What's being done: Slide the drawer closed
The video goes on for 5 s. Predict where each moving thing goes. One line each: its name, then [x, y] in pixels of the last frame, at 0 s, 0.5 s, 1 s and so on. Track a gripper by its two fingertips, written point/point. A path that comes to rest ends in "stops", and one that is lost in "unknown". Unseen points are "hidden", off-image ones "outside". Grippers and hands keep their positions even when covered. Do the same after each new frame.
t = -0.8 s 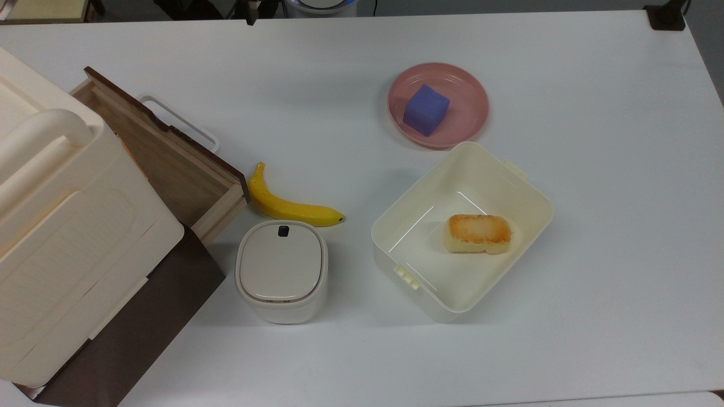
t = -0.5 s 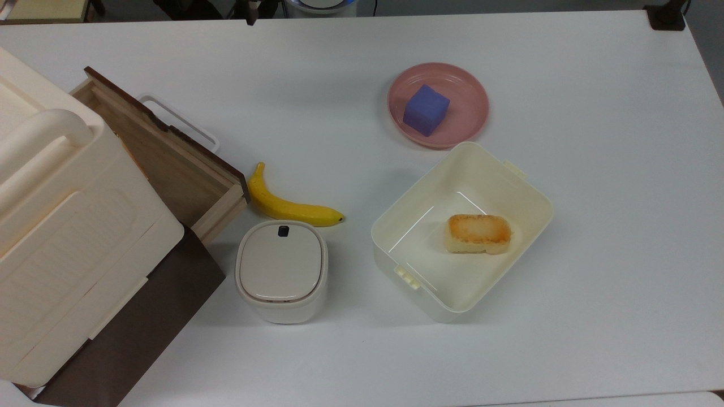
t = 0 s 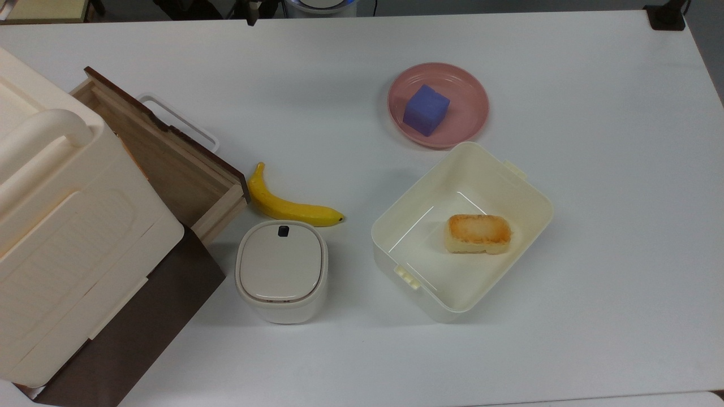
wooden drawer with white handle: [124, 181] [124, 181] [124, 181] [124, 181] [124, 181] [124, 181] [116, 189] [85, 219] [73, 232] [68, 236] [68, 236]
gripper: [188, 8]/[248, 23] [189, 9]/[249, 25] [194, 10]/[253, 26] [230, 7]/[280, 20] [239, 44]/[240, 44] [225, 103]/[226, 104] [202, 142]/[202, 142] [152, 156]/[152, 156] [136, 163]/[136, 163] [132, 165]/[132, 166] [166, 144]/[166, 145]

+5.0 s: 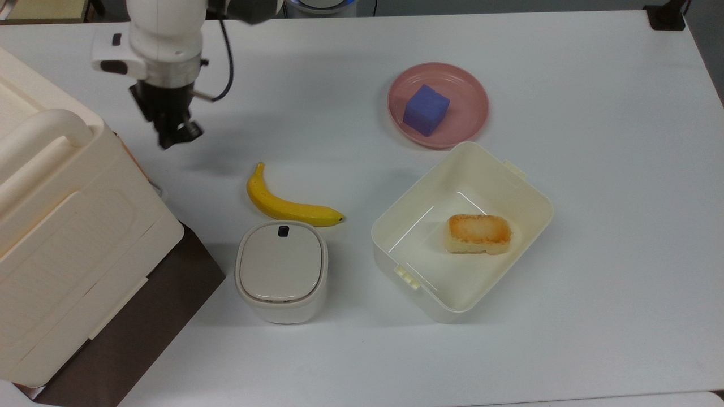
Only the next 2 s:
gripper: [167, 143]/[168, 144] [206, 52]/[206, 53] [209, 21]/[243, 29] [201, 14]/[261, 26] [181, 12]/[242, 20]

